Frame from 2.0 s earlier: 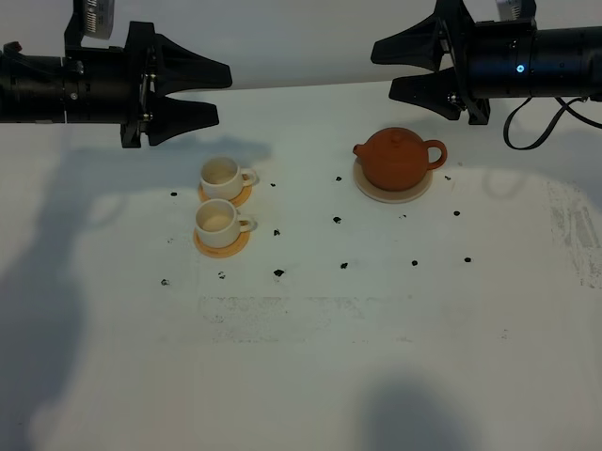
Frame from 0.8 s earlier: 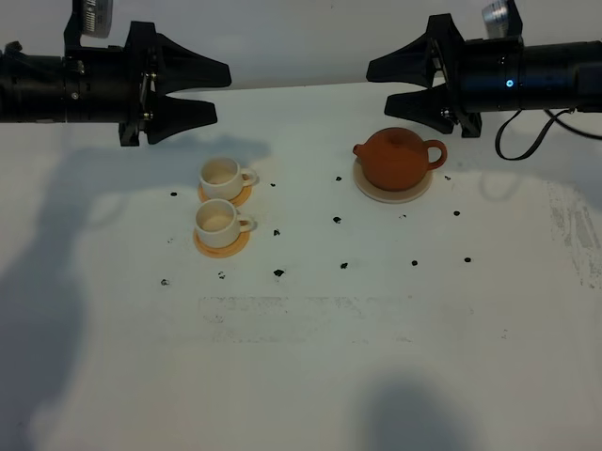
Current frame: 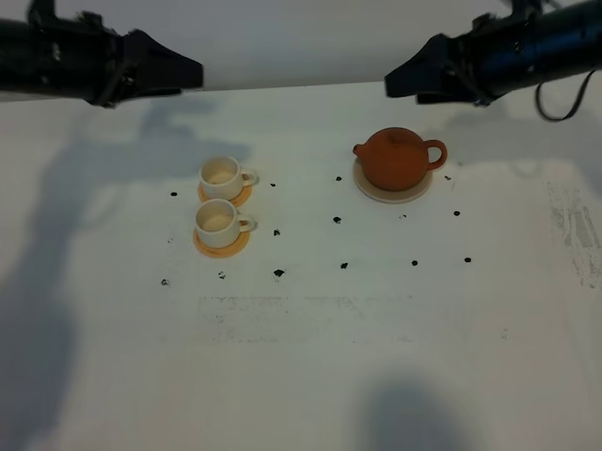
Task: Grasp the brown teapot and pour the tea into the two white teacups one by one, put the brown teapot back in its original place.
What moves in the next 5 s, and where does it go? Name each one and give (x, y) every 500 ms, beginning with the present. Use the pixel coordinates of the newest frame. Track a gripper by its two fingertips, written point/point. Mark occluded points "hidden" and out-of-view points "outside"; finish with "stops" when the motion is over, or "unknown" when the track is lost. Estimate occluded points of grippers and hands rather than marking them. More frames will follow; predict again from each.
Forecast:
left gripper: (202, 75)/(182, 86) (156, 73)/(126, 79) (96, 135)/(67, 142) (39, 195)/(9, 203) outside outside outside outside outside outside outside
right gripper: (386, 86)/(417, 96) (445, 71)/(484, 71) (459, 73)/(496, 73) (472, 76)/(507, 76) (455, 99)/(487, 98) (433, 118)/(463, 117) (436, 121)/(464, 120) (437, 125)/(462, 125) (440, 127)/(463, 128) (445, 125)/(467, 127) (441, 114)/(459, 117)

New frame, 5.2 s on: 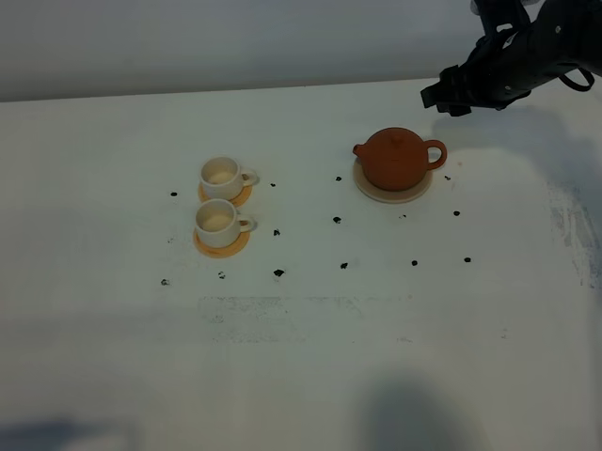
right gripper: (439, 108)/(455, 113) (440, 106)/(454, 109) (445, 114)/(459, 115) (444, 129)/(465, 128) (445, 142)/(483, 137) (445, 146)/(484, 141) (442, 155)/(482, 151) (441, 163)/(480, 158) (443, 167)/(483, 160) (444, 176)/(483, 168) (440, 179)/(479, 173)

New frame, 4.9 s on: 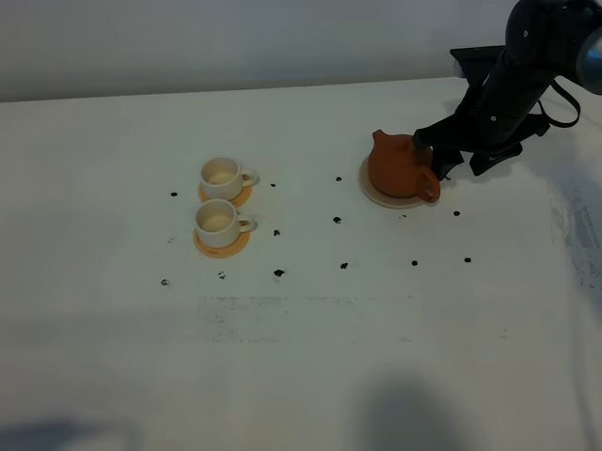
right gripper: (438, 179)/(476, 173) (446, 182)/(487, 174) (442, 189)/(481, 181) (435, 189)/(473, 182) (429, 185)/(468, 177) (426, 173)/(467, 163) (417, 175)/(458, 162) (415, 177)/(456, 165) (415, 184)/(454, 172) (413, 189)/(452, 177) (410, 193)/(449, 182)

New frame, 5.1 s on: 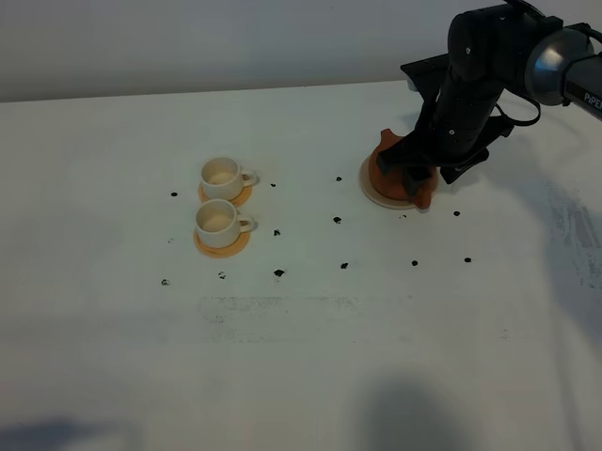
brown teapot: (403, 168) (403, 167) (403, 166) (404, 151) (397, 135) (363, 120) (318, 115) (302, 108) (296, 119) (294, 134) (273, 159)
right gripper: (410, 194)/(449, 182) (415, 191)/(440, 184) (420, 189)/(431, 185) (422, 175)/(432, 172) (417, 160)/(426, 158) (387, 148)/(396, 146) (348, 147)/(358, 144) (334, 146)/(344, 143) (329, 155)/(338, 152) (327, 162)/(335, 157) (308, 179)/(316, 173)

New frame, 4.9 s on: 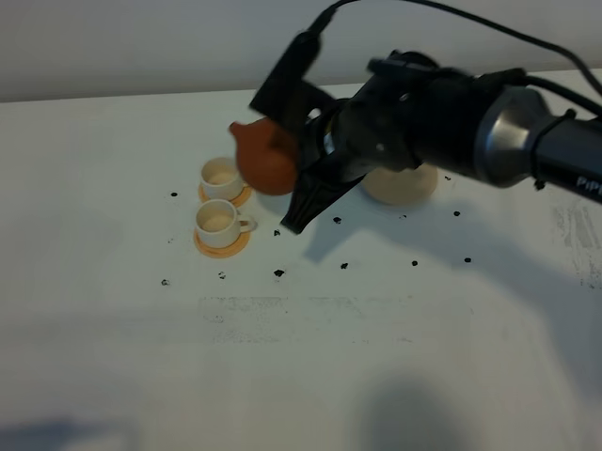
brown teapot: (276, 156) (261, 172) (245, 188) (246, 187) (257, 198) (267, 184) (270, 176) (269, 171) (264, 168) (267, 174) (255, 177)
right gripper: (310, 178)/(318, 172) (298, 187)/(304, 182) (285, 197)/(291, 192) (286, 194)/(292, 188) (297, 202)/(302, 195) (307, 186)/(311, 179) (310, 176)/(312, 169) (309, 169)/(312, 162) (303, 163)/(306, 157) (306, 167)/(308, 161) (293, 166)/(296, 160)

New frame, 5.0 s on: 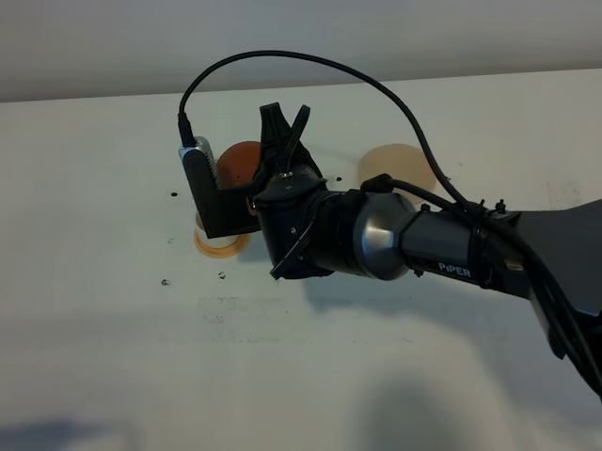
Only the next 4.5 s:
brown teapot: (255, 177) (255, 175) (256, 173) (257, 166) (260, 162) (260, 159) (261, 157) (262, 152) (261, 149) (261, 148)
right gripper: (293, 166)/(296, 160) (294, 163)/(297, 157) (294, 160)/(297, 154) (295, 152)/(298, 146) (295, 146)/(299, 140) (296, 142)/(300, 137) (296, 139)/(301, 135) (295, 134)/(301, 131) (294, 130)/(300, 126) (293, 128)/(298, 124)

